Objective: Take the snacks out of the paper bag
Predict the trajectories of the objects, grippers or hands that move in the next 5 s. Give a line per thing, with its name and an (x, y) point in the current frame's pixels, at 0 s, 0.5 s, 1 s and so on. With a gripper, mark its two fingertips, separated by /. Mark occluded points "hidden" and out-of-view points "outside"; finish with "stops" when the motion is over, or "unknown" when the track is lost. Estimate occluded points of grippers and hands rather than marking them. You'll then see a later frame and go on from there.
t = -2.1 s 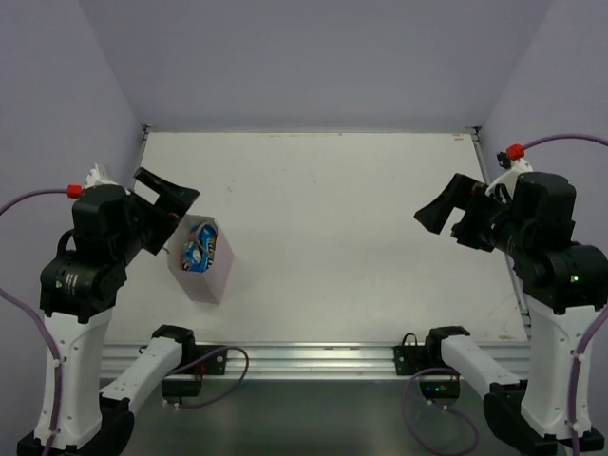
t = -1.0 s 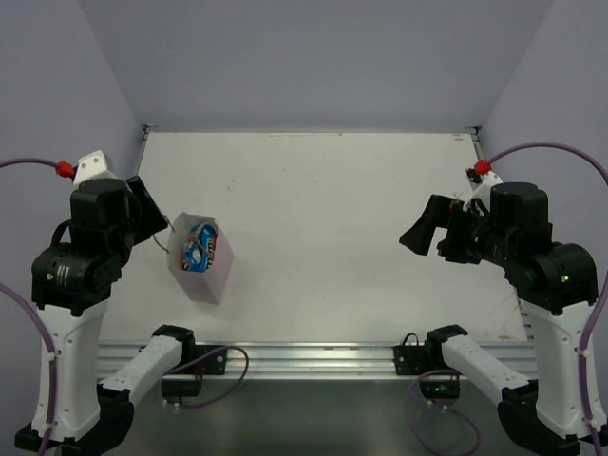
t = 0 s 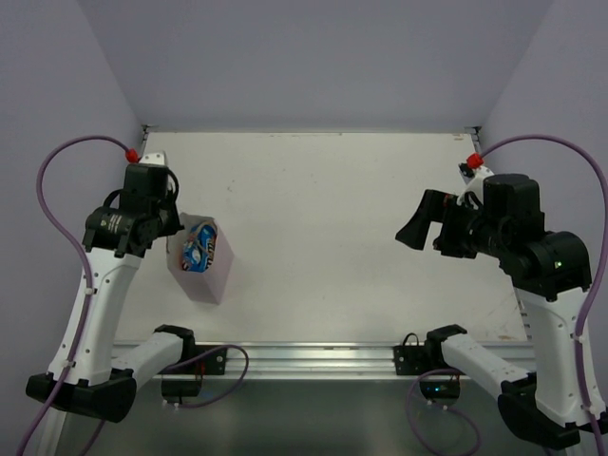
pink paper bag: (200, 258) (234, 241) (262, 235) (279, 238) (285, 240) (294, 241) (293, 241) (294, 241) (293, 241) (301, 243) (323, 249)
blue M&M's packet: (199, 247) (238, 231) (275, 225) (298, 229) (302, 231) (306, 233) (306, 233) (306, 233) (307, 232) (310, 228) (330, 208)
blue and white snack packet: hidden (267, 227) (283, 230) (304, 234) (309, 236) (316, 238) (315, 238) (315, 238) (316, 238) (319, 233) (343, 211)
robot's left gripper: (169, 223)/(169, 223) (221, 194)/(221, 194) (295, 199)/(295, 199) (302, 197)/(302, 197) (301, 198)/(301, 198) (300, 198)/(300, 198) (300, 199)/(300, 199) (301, 200)/(301, 200) (302, 200)/(302, 200) (299, 197)/(299, 197) (295, 205)/(295, 205)
robot's right gripper: (398, 234)/(432, 240) (397, 231)/(429, 237) (376, 210)/(396, 218) (332, 218)/(344, 227) (301, 219)/(312, 227) (295, 224)/(305, 231) (299, 222)/(314, 229) (300, 222)/(315, 229) (300, 226)/(308, 230) (308, 220)/(310, 221) (350, 185)/(352, 186)

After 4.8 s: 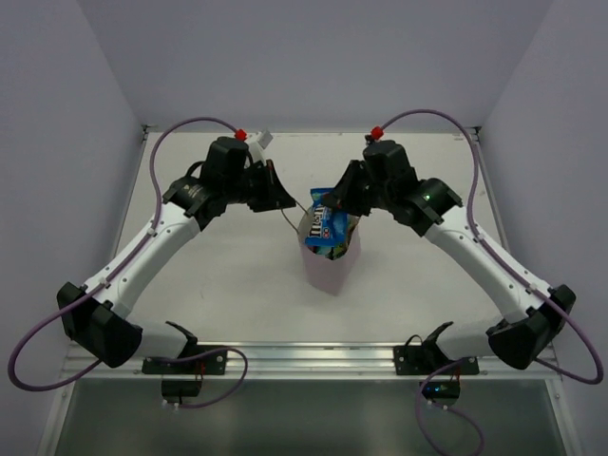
pink paper bag: (330, 250) (312, 248) (296, 241) (282, 234) (283, 234) (273, 229) (277, 243) (279, 243) stops
blue M&M's packet: (322, 217) (343, 195) (384, 204) (411, 225) (423, 229) stops
blue and white snack packet: (335, 219) (356, 199) (397, 206) (427, 227) (446, 240) stops
light green snack packet: (339, 247) (319, 244) (305, 236) (290, 229) (291, 229) (282, 225) (293, 230) (293, 227) hidden hidden (304, 212)
red snack packet: hidden (299, 239) (286, 232) (271, 224) (272, 224) (264, 211) hidden hidden hidden hidden hidden
teal snack pouch with white label: (325, 247) (308, 240) (294, 233) (279, 226) (280, 226) (275, 220) (290, 229) (289, 228) hidden hidden hidden
teal patterned snack pouch: (348, 239) (328, 244) (313, 236) (298, 228) (299, 228) (288, 225) hidden hidden hidden hidden hidden
robot's left gripper: (294, 202)/(294, 202) (296, 200)/(296, 200) (274, 194)/(274, 194) (269, 189)/(269, 189) (269, 188)/(269, 188) (271, 187)/(271, 187) (293, 206)/(293, 206) (305, 200)/(305, 200) (308, 199)/(308, 199) (305, 199)/(305, 199) (298, 208)/(298, 208)
robot's right gripper: (325, 201)/(327, 202) (349, 178)/(351, 179) (406, 158)/(407, 160) (427, 217)/(428, 218) (433, 209)/(447, 220) (400, 175)/(422, 187) (323, 205)/(331, 209) (306, 219)/(313, 223) (298, 222)/(307, 227) (295, 222)/(297, 223) (300, 216)/(300, 216)

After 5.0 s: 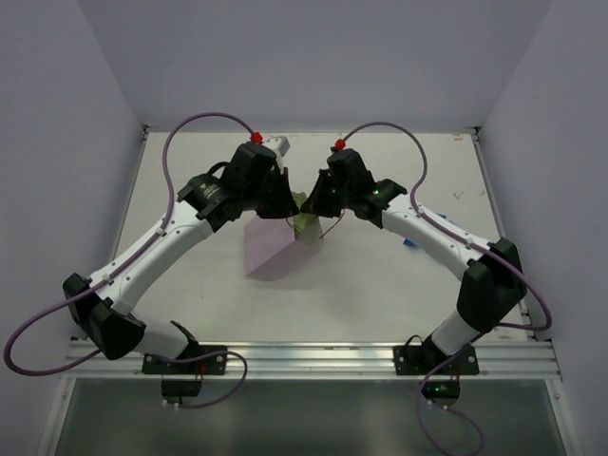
pink paper bag: (282, 242) (283, 235) (281, 235) (282, 237) (287, 245) (289, 259) (290, 267) stops
light green snack packet: (304, 212) (374, 175) (393, 225) (391, 233) (391, 232) hidden hidden (391, 232) stops
teal snack pouch with white label: hidden (287, 222) (287, 222) (289, 227) (296, 238) (300, 257) (303, 264) (305, 264) (304, 258) hidden hidden
robot's left gripper: (297, 211)/(297, 211) (286, 210)/(286, 210) (284, 210)/(284, 210) (283, 215)/(283, 215) (288, 232)/(288, 232) (283, 239)/(283, 239) (295, 246)/(295, 246) (306, 239)/(306, 239) (312, 231)/(312, 231) (316, 236)/(316, 236) (316, 238)/(316, 238)
robot's right gripper: (302, 209)/(302, 209) (380, 174)/(380, 174) (400, 222)/(400, 222) (394, 220)/(406, 230) (348, 181)/(362, 187) (330, 245)/(341, 249) (315, 260)/(322, 263) (320, 267)/(324, 270) (300, 274)/(303, 278) (301, 265)/(305, 269) (294, 264)/(298, 268)

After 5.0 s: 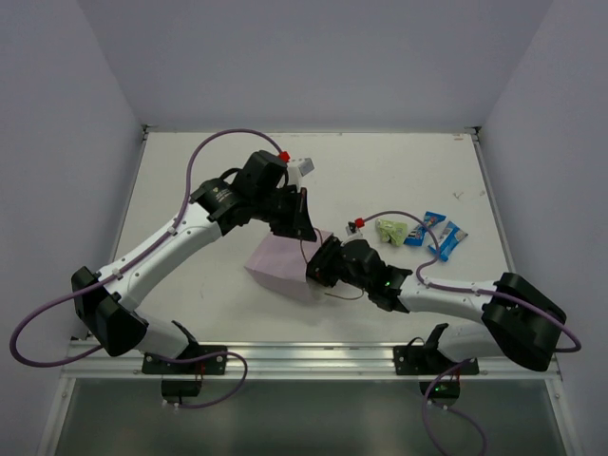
pink paper bag: (290, 265) (289, 264) (284, 261) (283, 259) (286, 258) (287, 257) (286, 256) (284, 253) (285, 251) (289, 254) (290, 248)
red snack packet: hidden hidden (305, 264) hidden (311, 254) (353, 218) (398, 213) (400, 181) (401, 191) stops
robot's left gripper: (316, 238)/(316, 238) (315, 240)/(315, 240) (314, 241)/(314, 241) (306, 235)/(306, 235) (302, 232)/(302, 232) (303, 231)/(303, 231) (301, 225)/(301, 225) (301, 222)/(301, 222) (308, 218)/(308, 218) (314, 220)/(314, 220) (316, 215)/(316, 215)
robot's right gripper: (294, 264)/(298, 268) (291, 261)/(295, 265) (281, 253)/(282, 253) (299, 254)/(299, 254) (317, 262)/(317, 262) (360, 217)/(360, 217) (411, 205)/(411, 205) (400, 171)/(400, 171) (404, 193)/(407, 196) (404, 188)/(414, 198) (337, 226)/(341, 230)

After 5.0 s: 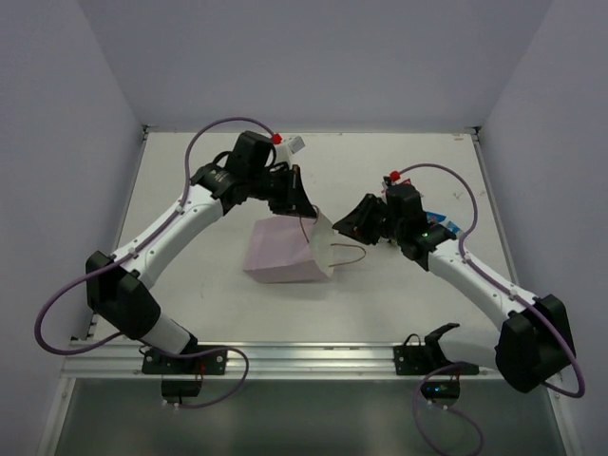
pink paper bag: (290, 247) (286, 247) (284, 245) (283, 245) (284, 244) (289, 246) (287, 242) (285, 238) (280, 234) (283, 236) (287, 240)
teal snack pouch with white label: hidden hidden hidden hidden hidden (309, 245) (327, 237) (388, 197) (373, 213) (357, 193) (358, 191)
robot's left gripper: (315, 215)/(315, 215) (310, 213)/(310, 213) (307, 210)/(307, 210) (305, 212)/(305, 212) (303, 213)/(303, 213) (299, 219)/(299, 219) (295, 208)/(295, 208) (292, 202)/(292, 202) (291, 197)/(291, 197) (291, 199)/(291, 199) (297, 203)/(297, 203)
robot's right gripper: (334, 226)/(339, 230) (302, 238)/(310, 243) (292, 238)/(300, 243) (283, 242)/(291, 245) (284, 240)/(284, 240) (305, 235)/(305, 235) (341, 231)/(341, 231) (395, 195)/(395, 195) (382, 202)/(382, 202) (368, 175)/(376, 180) (369, 171)/(382, 178)

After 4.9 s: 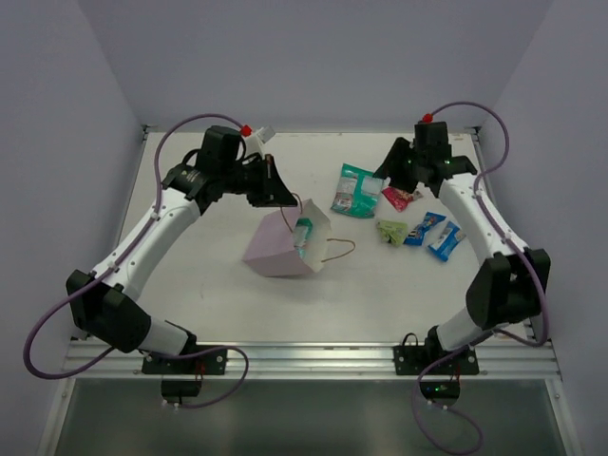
pink paper bag: (287, 240) (290, 240) (290, 238) (291, 239) (286, 237) (298, 240) (309, 238) (316, 236) (274, 223) (248, 227) (280, 220)
teal patterned snack pouch: (298, 237) (301, 235) (300, 232) hidden hidden (308, 238) (316, 236) (329, 195) (384, 162) (387, 232) (379, 249)
robot's left gripper: (296, 203)/(296, 203) (303, 199)/(303, 199) (306, 198)/(306, 198) (305, 201)/(305, 201) (303, 205)/(303, 205) (299, 208)/(299, 208) (299, 199)/(299, 199) (298, 192)/(298, 192) (270, 185)/(270, 185) (261, 191)/(261, 191) (266, 180)/(266, 180)
robot's right gripper: (375, 175)/(388, 183) (326, 223)/(334, 227) (303, 240)/(313, 244) (297, 240)/(309, 243) (294, 239)/(298, 240) (303, 234)/(303, 234) (320, 231)/(320, 231) (332, 196)/(332, 196) (385, 155)/(385, 155) (394, 217)/(394, 217) (384, 239)/(384, 239)

